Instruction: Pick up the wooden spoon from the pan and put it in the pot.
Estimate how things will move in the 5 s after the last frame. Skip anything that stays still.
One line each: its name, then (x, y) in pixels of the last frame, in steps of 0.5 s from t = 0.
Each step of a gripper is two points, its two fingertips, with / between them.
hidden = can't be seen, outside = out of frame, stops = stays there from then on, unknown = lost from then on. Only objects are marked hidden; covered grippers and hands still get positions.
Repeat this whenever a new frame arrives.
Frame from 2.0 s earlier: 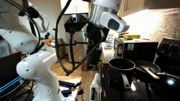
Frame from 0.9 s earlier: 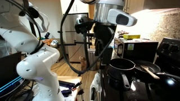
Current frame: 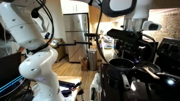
black robot gripper: (134, 69)/(121, 65) (138, 69)/(123, 66) (145, 71)/(130, 68) (148, 69)/(133, 66) (152, 66)/(137, 64) (153, 67)/(138, 65) (153, 73)/(139, 71) (156, 76)/(142, 74) (158, 76)/(144, 74) (159, 76)/(147, 76) (157, 76)/(152, 75)

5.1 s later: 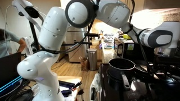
wooden spoon: (149, 72) (151, 71) (155, 70) (159, 63) (159, 60) (160, 57) (157, 57) (154, 56) (151, 56) (152, 52) (149, 51)
black robot gripper: (157, 75)/(153, 75) (158, 75)/(156, 75) (162, 73)/(160, 74) (166, 67)/(164, 67) (165, 63)/(163, 63) (166, 60)/(164, 60) (162, 59)/(161, 59) (158, 58)/(156, 58) (155, 57)/(153, 57) (155, 52)/(154, 53) (152, 51)/(151, 52)

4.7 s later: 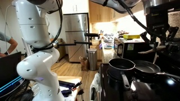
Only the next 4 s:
wooden spoon: (152, 50) (147, 51) (141, 52) (134, 56) (126, 61) (125, 66) (124, 67) (123, 68) (123, 69)
black robot gripper: (155, 50)/(154, 51) (149, 51)/(149, 52) (143, 52)/(143, 53) (136, 56)/(136, 57) (128, 61)/(129, 62) (128, 66)/(128, 68) (127, 68)/(127, 70) (128, 68)/(125, 70) (130, 67)/(122, 70)

